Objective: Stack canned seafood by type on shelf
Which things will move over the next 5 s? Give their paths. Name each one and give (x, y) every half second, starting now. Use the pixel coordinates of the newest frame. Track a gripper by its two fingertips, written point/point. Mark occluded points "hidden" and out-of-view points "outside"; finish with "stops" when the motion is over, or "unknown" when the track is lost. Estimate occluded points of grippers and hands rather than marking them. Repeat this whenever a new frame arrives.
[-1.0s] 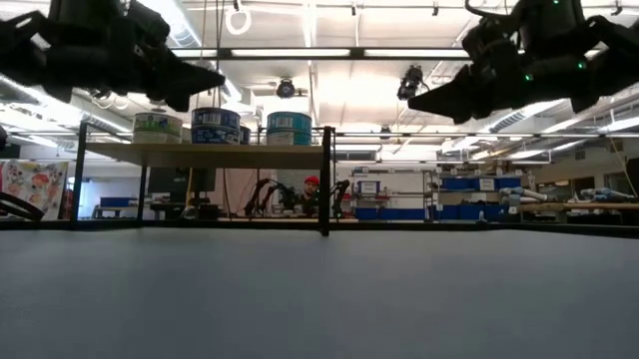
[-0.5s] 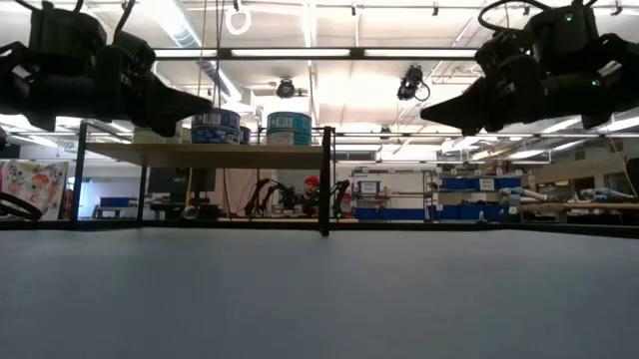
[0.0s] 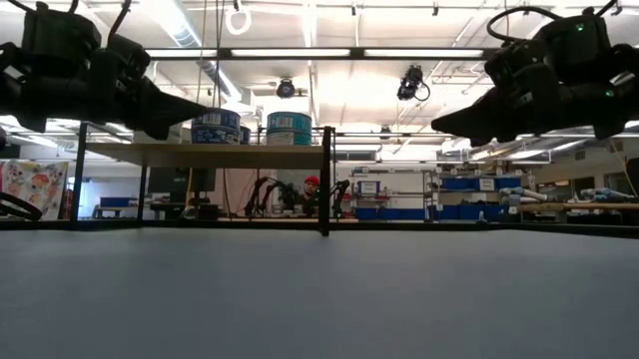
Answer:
robot's left gripper: (204, 108)/(204, 108) (193, 104)/(193, 104) (179, 112)/(179, 112) (179, 116)/(179, 116) (179, 118)/(179, 118) (172, 127)/(172, 127) (173, 127)/(173, 127) (175, 118)/(175, 118) stops
robot's right gripper: (431, 124)/(431, 124) (447, 123)/(447, 123) (454, 132)/(454, 132) (455, 120)/(455, 120) (466, 111)/(466, 111) (483, 95)/(483, 95) (484, 112)/(483, 112) stops

